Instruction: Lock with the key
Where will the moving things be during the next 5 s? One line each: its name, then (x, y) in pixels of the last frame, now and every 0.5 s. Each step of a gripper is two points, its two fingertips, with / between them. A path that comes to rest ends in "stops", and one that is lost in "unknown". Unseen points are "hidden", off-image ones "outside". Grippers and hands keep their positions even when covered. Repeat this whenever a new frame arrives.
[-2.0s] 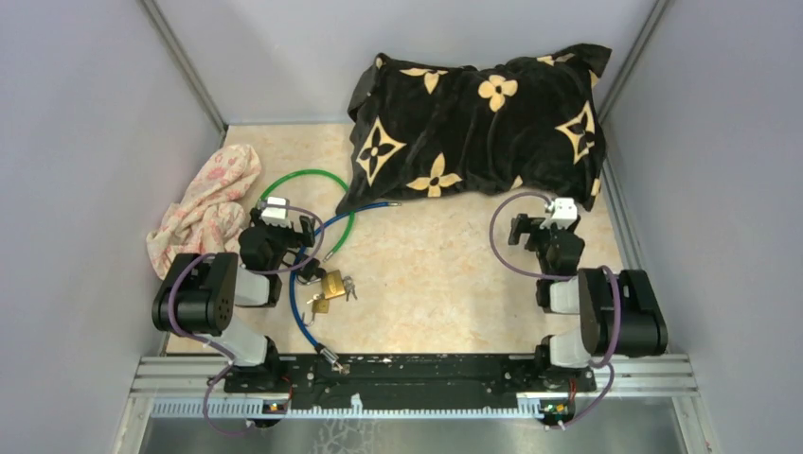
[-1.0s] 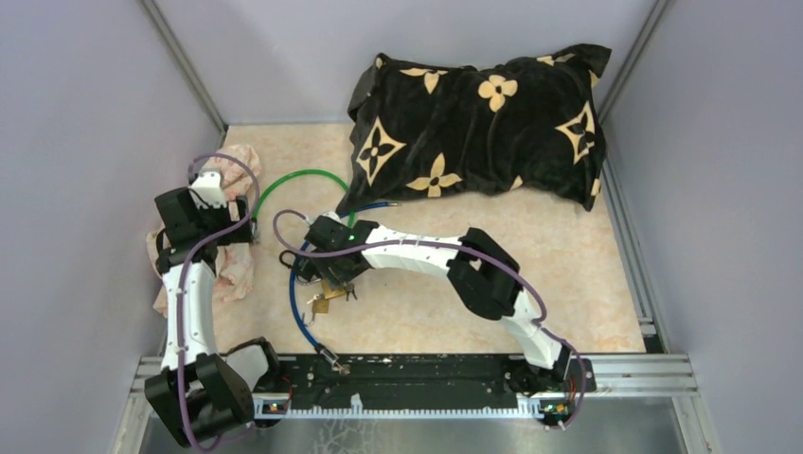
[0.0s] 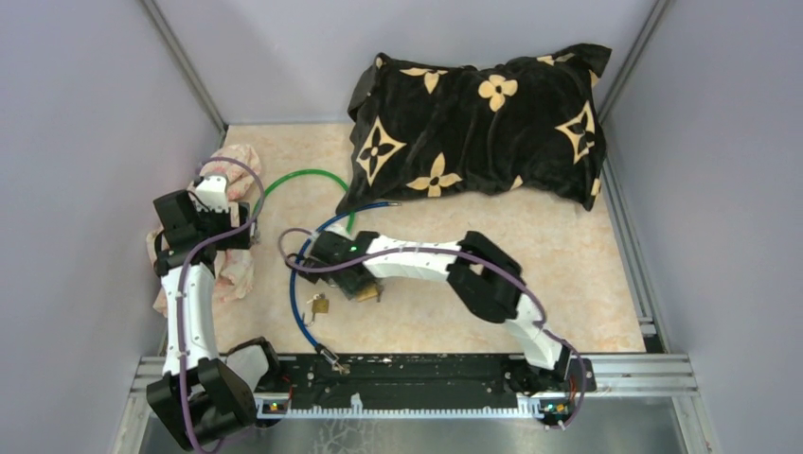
large brass padlock: (360, 288) (425, 293) (432, 290) (428, 297) (428, 301) (415, 294) (398, 258) (398, 258) (396, 256) stops
silver keys: (378, 291) (452, 287) (462, 284) hidden hidden (443, 296) (419, 265) hidden hidden hidden hidden
robot's left gripper: (209, 229)/(247, 231) (227, 221)/(263, 226) (332, 254)/(341, 281) (395, 281)/(388, 314) (402, 289)/(402, 297) (393, 278)/(393, 278) (376, 261)/(376, 261) (377, 261)/(377, 261) (376, 260)/(376, 260) (376, 253)/(376, 253) (378, 243)/(378, 243)
robot's right gripper: (357, 289)/(374, 276) (432, 296)/(449, 282) (430, 289)/(445, 281) (423, 295)/(438, 290) (423, 297)/(438, 293) (412, 284)/(437, 267) (412, 267)/(426, 235) (402, 259)/(402, 246) (399, 266)/(398, 259) (393, 259)/(393, 255) (393, 254)/(393, 249)

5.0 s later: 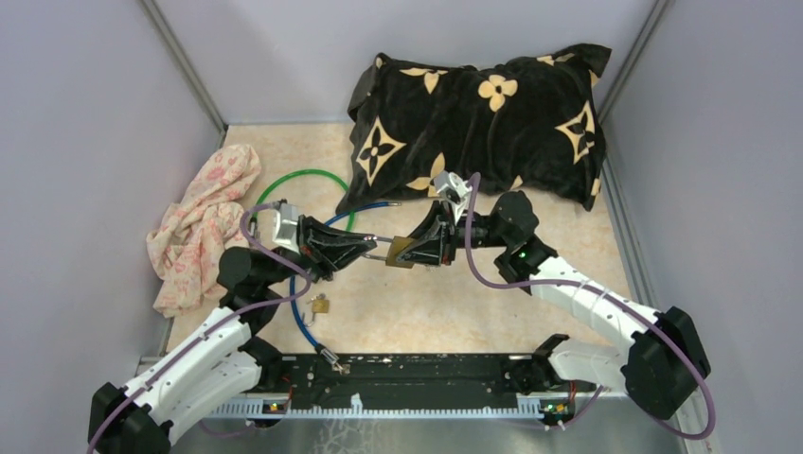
large brass padlock: (394, 251) (398, 255) (400, 269) (400, 268) (399, 267) (401, 266) (405, 261) (408, 260) (410, 258) (410, 248) (408, 233)
robot's left gripper: (378, 243)/(378, 243) (380, 246)/(381, 247) (388, 267)/(388, 270) (388, 271)/(388, 272) (386, 272)/(386, 273) (386, 272)/(386, 273) (386, 266)/(387, 273) (379, 258)/(380, 265) (385, 259)/(385, 259) (384, 251)/(384, 251) (388, 231)/(388, 231)
robot's right gripper: (393, 254)/(393, 249) (397, 257)/(397, 252) (399, 271)/(399, 266) (396, 276)/(399, 243) (398, 269)/(398, 250) (392, 278)/(392, 254) (396, 269)/(396, 264) (404, 262)/(404, 258) (404, 261)/(404, 256) (402, 251)/(402, 245) (399, 236)/(399, 231)

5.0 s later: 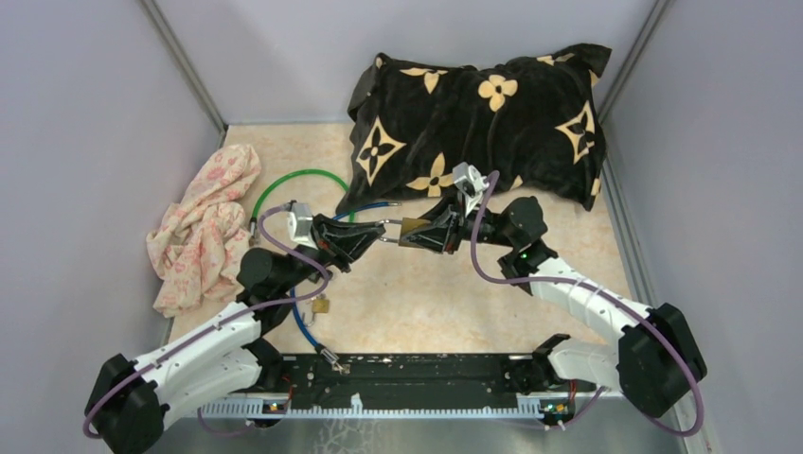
large brass padlock: (408, 232) (405, 228) (406, 253) (403, 263) (394, 272) (394, 274) (393, 276) (384, 272) (369, 266) (375, 275) (381, 284)
silver keys: hidden hidden (437, 263) hidden (419, 274) (421, 278) (419, 277) (414, 278) (461, 247) (480, 247) (492, 252)
robot's left gripper: (388, 231)/(388, 231) (390, 228)/(396, 238) (383, 253)/(388, 278) (386, 262)/(386, 262) (380, 273)/(380, 273) (380, 276)/(380, 276) (380, 277)/(380, 277) (373, 272)/(373, 272) (359, 269)/(359, 269) (364, 268)/(364, 268) (372, 280)/(372, 280)
robot's right gripper: (398, 235)/(399, 230) (396, 234)/(396, 229) (404, 257)/(404, 251) (395, 267)/(395, 261) (418, 270)/(421, 239) (413, 275)/(414, 268) (412, 274)/(412, 272) (413, 271)/(413, 270) (469, 239)/(469, 239) (487, 240)/(519, 243) (396, 278)/(401, 237)

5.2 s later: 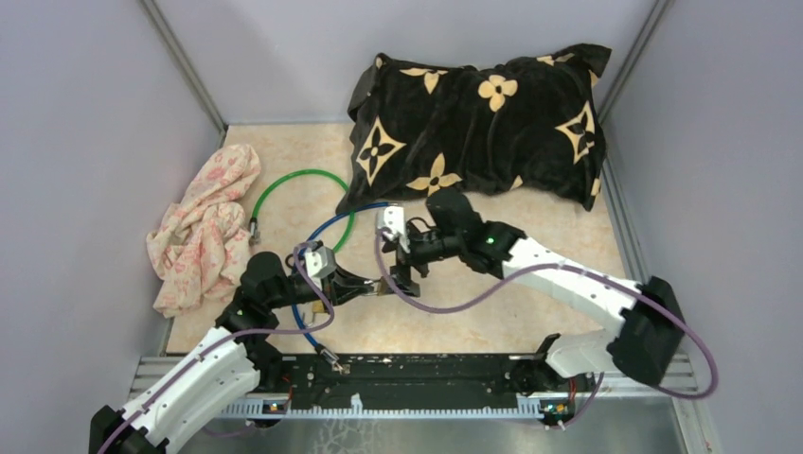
large brass padlock: (383, 287) (405, 281) (461, 264) (469, 261) hidden hidden (469, 261) hidden hidden (469, 261) (469, 261)
black padlock: hidden hidden hidden (307, 267) (307, 267) (313, 268) (346, 270) (381, 271) (381, 272) (380, 268) (380, 256)
black-headed key: hidden hidden hidden (327, 275) (327, 274) (334, 274) (369, 279) (405, 283) hidden hidden (405, 259)
green cable lock: (305, 209) (305, 209) (305, 209) (305, 209) (305, 209) (304, 210) (312, 216) (322, 225) stops
robot's left gripper: (373, 285)/(373, 285) (366, 264)/(376, 294) (319, 230)/(345, 242) (265, 230)/(288, 218) (221, 231)/(247, 213) (220, 231)/(248, 213) (239, 223)/(273, 216) (337, 254)/(352, 261) (364, 268)/(370, 273) (368, 270)/(368, 270) (364, 255)/(364, 255)
robot's right gripper: (381, 290)/(382, 251) (386, 281)/(387, 278) (459, 258)/(468, 260) (377, 232)/(404, 216) (298, 278)/(315, 255) (309, 277)/(320, 258) (350, 284)/(359, 268) (385, 283)/(395, 266) (377, 286)/(385, 267) (377, 288)/(384, 266) (394, 275)/(402, 245)

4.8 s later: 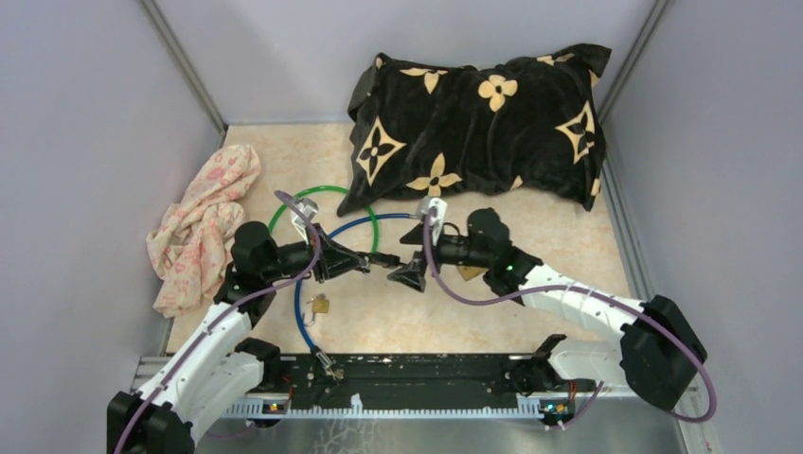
black padlock: (379, 260) (381, 251) (381, 251) (381, 246) (380, 239) (380, 221) (383, 219) (389, 217) (392, 220) (384, 257) (378, 260)
robot's left gripper: (365, 259)/(365, 259) (363, 249)/(363, 249) (362, 246)/(362, 246) (363, 249)/(363, 249) (364, 238)/(364, 238) (364, 222)/(364, 222) (373, 221)/(373, 221) (381, 219)/(381, 219) (392, 220)/(392, 220) (374, 256)/(374, 256) (370, 259)/(370, 259)
robot's right gripper: (388, 274)/(399, 240) (387, 269)/(391, 240) (380, 253)/(380, 247) (380, 257)/(379, 248) (374, 240)/(374, 231) (367, 222)/(369, 213) (368, 225)/(368, 215) (372, 221)/(371, 209) (384, 223)/(383, 207) (414, 258)/(414, 232) (400, 265)/(400, 263)

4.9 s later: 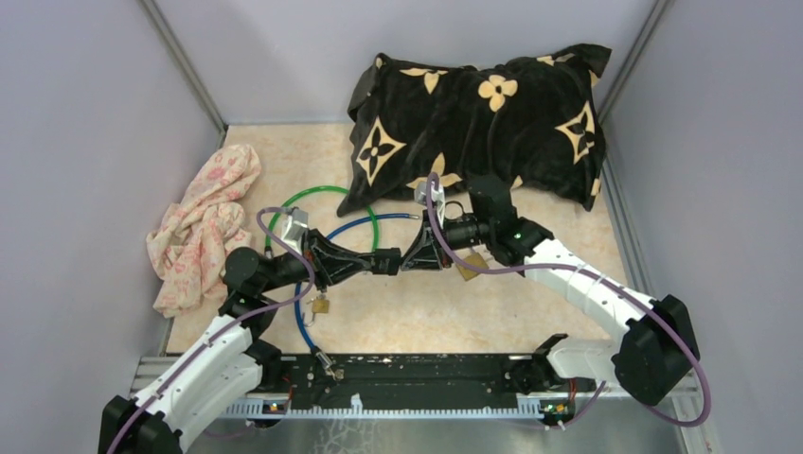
black padlock: (380, 261) (361, 250) (346, 246) (351, 257) hidden hidden (422, 317) stops
black-headed key: (405, 262) (420, 263) (426, 284) (430, 296) (430, 296) hidden hidden (430, 296) (430, 296) hidden (430, 296)
small brass padlock: (319, 306) (319, 306) (319, 306) (319, 306) (319, 306) (319, 306) (319, 306) (319, 306) (319, 306) hidden (344, 297)
robot's left gripper: (370, 259)/(370, 259) (355, 246)/(355, 246) (339, 245)/(339, 245) (344, 257)/(344, 257) (347, 262)/(347, 262) (338, 253)/(349, 259) (314, 244)/(332, 240) (274, 226)/(297, 215) (182, 235)/(213, 212) (178, 242)/(211, 220) (266, 223)/(299, 235)
robot's right gripper: (400, 266)/(400, 262) (434, 237)/(434, 237) (426, 287)/(427, 287) (376, 279)/(396, 245) (355, 274)/(354, 234) (360, 266)/(362, 245) (412, 324)/(424, 309) (371, 302)/(394, 276) (316, 317)/(330, 291) (317, 316)/(322, 303) (369, 289)/(374, 284)

